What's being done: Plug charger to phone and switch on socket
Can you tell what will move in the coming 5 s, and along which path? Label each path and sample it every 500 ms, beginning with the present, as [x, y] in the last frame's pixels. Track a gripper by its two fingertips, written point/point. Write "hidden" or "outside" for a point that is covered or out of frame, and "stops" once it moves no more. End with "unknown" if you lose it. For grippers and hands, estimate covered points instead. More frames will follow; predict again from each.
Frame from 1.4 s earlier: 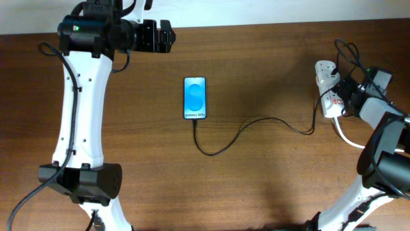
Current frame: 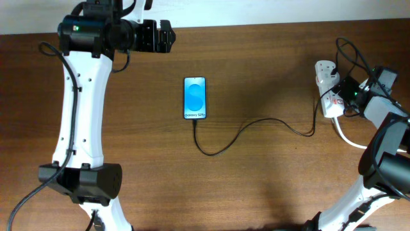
robot's left gripper: [141, 38]/[173, 38] [141, 38]/[173, 38] [141, 38]/[173, 38] [141, 38]/[173, 38] [141, 38]/[173, 38] [141, 38]/[173, 38] [141, 38]/[173, 38] [129, 54]/[163, 54] [126, 111]/[160, 123] [114, 144]/[149, 151] [113, 144]/[148, 150]
robot's right gripper: [336, 86]/[355, 103] [334, 87]/[354, 104] [356, 73]/[376, 94] [294, 119]/[323, 118] [273, 130]/[305, 114] [280, 141]/[311, 137] stops

